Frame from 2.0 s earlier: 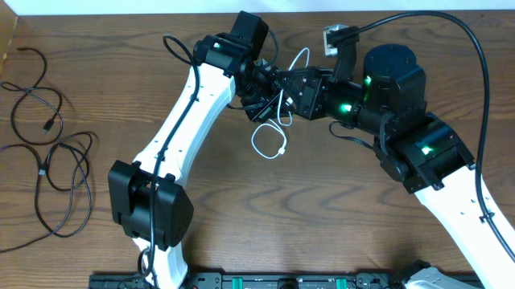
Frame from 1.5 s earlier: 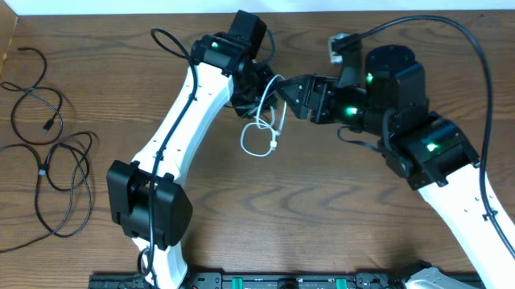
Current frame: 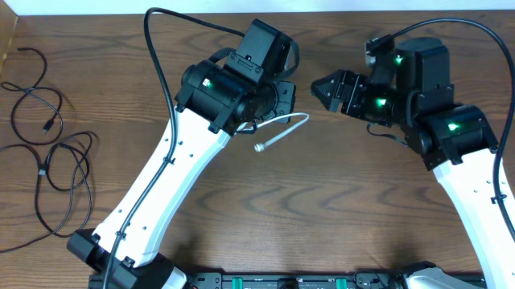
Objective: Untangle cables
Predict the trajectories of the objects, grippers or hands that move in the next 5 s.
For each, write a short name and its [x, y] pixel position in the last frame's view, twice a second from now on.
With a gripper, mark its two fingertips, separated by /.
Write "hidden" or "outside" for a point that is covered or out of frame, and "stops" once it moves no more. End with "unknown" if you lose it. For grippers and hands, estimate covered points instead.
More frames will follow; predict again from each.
white cable: [272, 124] [270, 124] [250, 126] [254, 130] [257, 131] [259, 129] [245, 129] [226, 130] [208, 131] [165, 102] [117, 65]
robot's left gripper: [280, 97]/[282, 98] [273, 93]/[275, 93] [268, 92]/[270, 91] [278, 96]/[280, 95] [289, 93]/[290, 93] [283, 87]/[285, 86] [217, 83]/[218, 82] [200, 87]/[201, 86] [200, 73]/[201, 71] [177, 26]/[178, 25] outside
robot's right gripper: [312, 86]/[337, 94] [294, 105]/[314, 101] [281, 121]/[299, 111] [271, 124]/[290, 109] [270, 128]/[285, 115] [278, 125]/[279, 124] [308, 132]/[308, 132] [347, 125]/[353, 127] [342, 124]/[357, 127] [340, 124]/[355, 128] [337, 121]/[352, 125]

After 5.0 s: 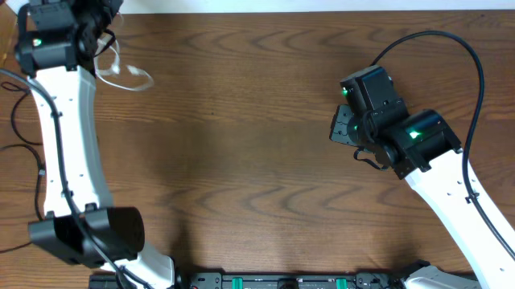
white cable: [117, 65] [109, 70] hidden hidden hidden [109, 56] stops
robot's left gripper: outside [86, 13]/[101, 5] [71, 61]/[105, 46] [96, 38]/[137, 20] [158, 98]/[204, 92] [139, 218]/[188, 227] [127, 264]/[177, 277] [134, 277]/[181, 287] stops
robot's right gripper: [337, 121]/[352, 125] [335, 127]/[350, 130] [312, 135]/[347, 142] [316, 144]/[360, 152] [362, 166]/[411, 175] [379, 179]/[426, 188] [376, 177]/[424, 186] [377, 180]/[424, 189] [381, 179]/[430, 189] [385, 157]/[432, 159] [376, 161]/[421, 152]

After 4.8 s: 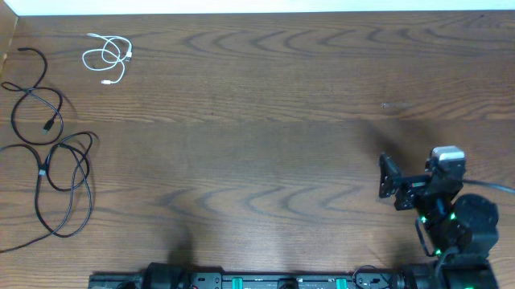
robot's left gripper: [134, 278]/[181, 286] [134, 278]/[181, 286] [134, 278]/[181, 286] [134, 278]/[181, 286] [134, 278]/[181, 286] [134, 278]/[181, 286] [134, 278]/[181, 286] [134, 278]/[181, 286] [134, 277]/[181, 286] [138, 212]/[188, 220] [147, 177]/[196, 188]
robot's right gripper: [381, 155]/[427, 150] [373, 162]/[419, 151] [374, 165]/[419, 157] [382, 162]/[428, 158] stops

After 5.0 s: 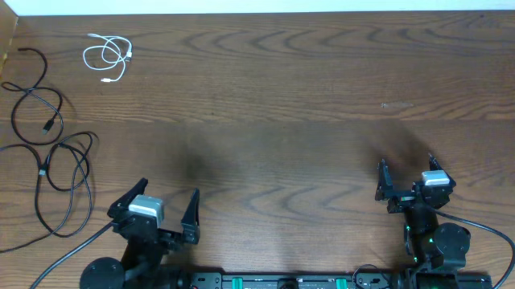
robot's left gripper: [147, 177]/[196, 188] [149, 160]/[196, 171] [152, 154]/[197, 161] [150, 157]/[193, 160] [153, 161]/[194, 162] [149, 161]/[191, 162] stops

